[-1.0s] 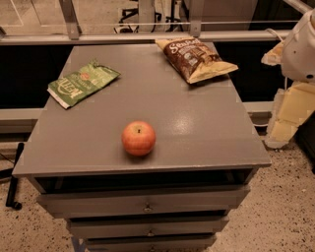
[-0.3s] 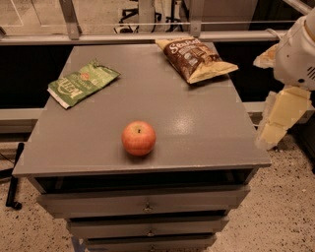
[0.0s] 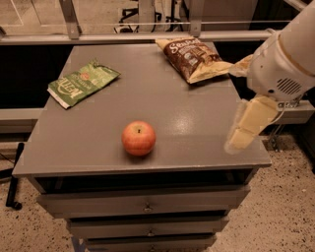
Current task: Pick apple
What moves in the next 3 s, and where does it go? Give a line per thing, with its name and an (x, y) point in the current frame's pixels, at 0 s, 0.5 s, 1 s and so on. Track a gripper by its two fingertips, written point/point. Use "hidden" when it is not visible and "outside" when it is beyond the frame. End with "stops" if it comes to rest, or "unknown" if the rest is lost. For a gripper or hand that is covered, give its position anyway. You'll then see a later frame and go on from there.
robot gripper: (230, 71)/(230, 150) (188, 85)/(184, 162) (161, 96)/(154, 170) (142, 105)/(132, 178) (132, 111)/(120, 178) (132, 114)/(121, 159) (132, 118)/(127, 148)

